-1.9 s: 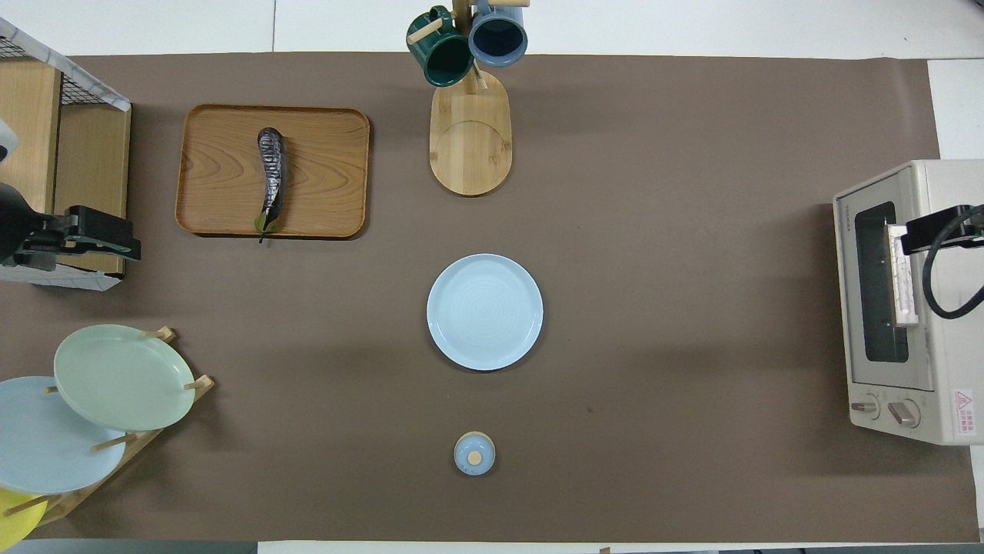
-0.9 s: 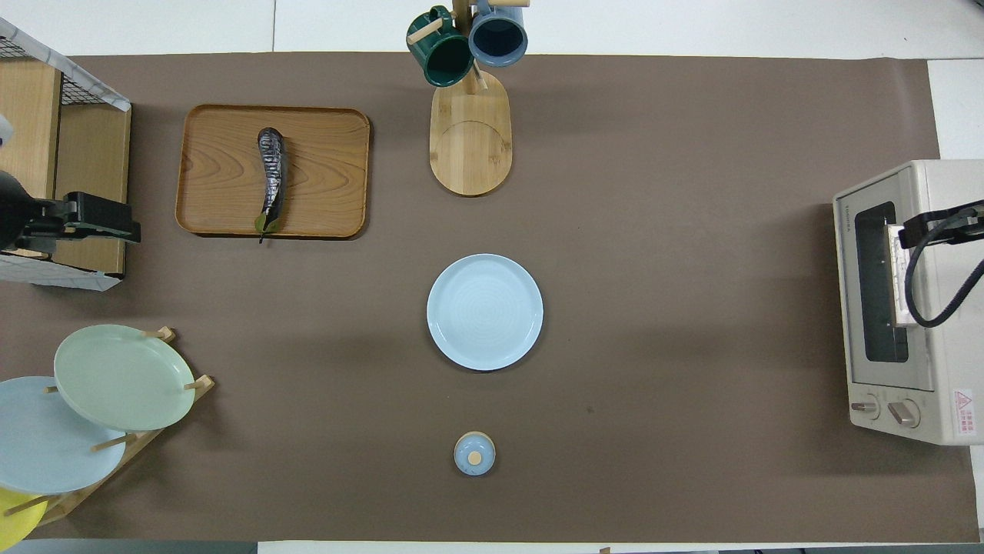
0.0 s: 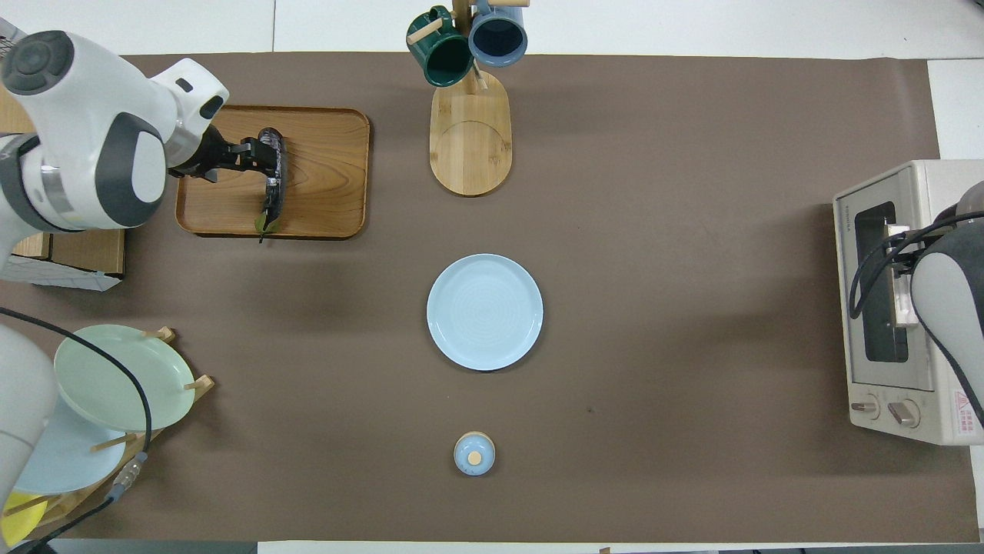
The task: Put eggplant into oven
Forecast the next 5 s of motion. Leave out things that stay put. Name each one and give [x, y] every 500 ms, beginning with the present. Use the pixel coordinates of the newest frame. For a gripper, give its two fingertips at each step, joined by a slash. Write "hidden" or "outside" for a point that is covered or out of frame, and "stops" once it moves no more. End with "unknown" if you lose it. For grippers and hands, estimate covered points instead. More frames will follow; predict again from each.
dark purple eggplant: [272, 182] [272, 182] [271, 181] [269, 180] [262, 188] [406, 272] hidden hidden [483, 312] stops
toaster oven door with glass window: [883, 282] [875, 282] [846, 284] [810, 287] [797, 289] stops
robot's left gripper: [268, 167]/[215, 173] [295, 174]/[244, 173] [292, 176]/[255, 175] [280, 176]/[264, 175] [276, 182]/[257, 184] [406, 246]/[387, 248] [498, 310]/[481, 311] [501, 301]/[466, 302] [440, 253]/[382, 256] [294, 206]/[236, 210] [241, 206]/[183, 210]
robot's right gripper: [905, 266]/[904, 266] [883, 267]/[882, 267] [814, 270]/[813, 270] [752, 275]/[751, 275] [736, 272]/[735, 272] [728, 264]/[727, 264] [744, 263]/[727, 264] [738, 263]/[715, 266] [639, 267]/[603, 267] [502, 282]/[453, 281] [435, 300]/[400, 303]

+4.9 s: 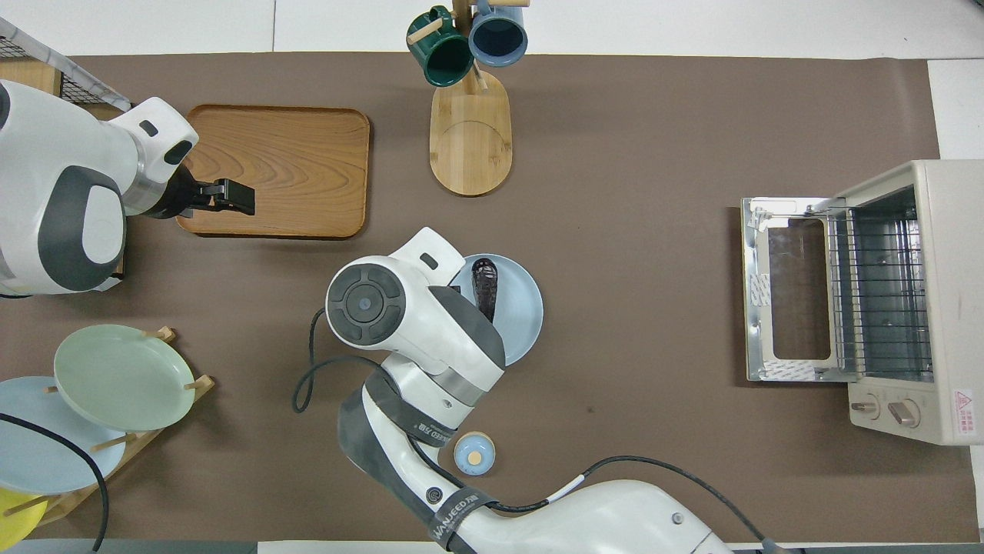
dark purple eggplant: [483, 312] [483, 312] [483, 312] [504, 306] [614, 285] hidden hidden hidden hidden hidden hidden
light blue plate: [484, 311] [484, 311] [485, 311] [507, 306] [616, 287] hidden [863, 274] [874, 273] [876, 273] hidden [873, 274]
robot's left gripper: [245, 205]/[188, 209] [199, 206]/[132, 209] [137, 240]/[61, 245] [146, 244]/[71, 249] [131, 236]/[51, 239] [133, 242]/[54, 243] [120, 241]/[40, 244] [119, 241]/[39, 245] [122, 241]/[42, 244] [118, 241]/[38, 244] [115, 241]/[34, 245]
robot's right gripper: [434, 296]/[399, 299] [439, 302]/[407, 305] [443, 313]/[422, 316] [461, 309]/[459, 310] [551, 281]/[549, 281] [725, 286]/[724, 286] [807, 290]/[805, 290] [826, 286]/[824, 287] [835, 286]/[813, 292] [775, 273]/[764, 276] [728, 280]/[728, 281]

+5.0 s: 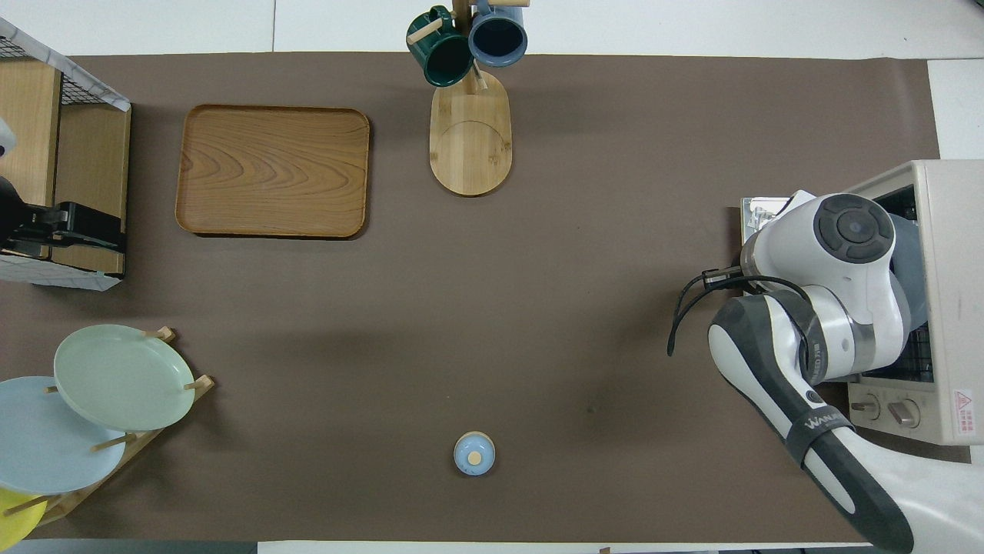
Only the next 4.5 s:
light blue plate: [873, 274] [873, 274] [873, 274] [873, 274] hidden [918, 274] stops
toaster oven door with glass window: [796, 289] [796, 289] [796, 289] [805, 286] [843, 283] [876, 282] stops
robot's right gripper: [728, 280]/[728, 281] [729, 285]/[729, 285] [737, 284]/[736, 284] [754, 280]/[754, 280] [843, 271]/[843, 271] [909, 282]/[909, 282] outside/[942, 272] [974, 256]/[894, 268] [978, 262]/[896, 270] [980, 253]/[894, 258]

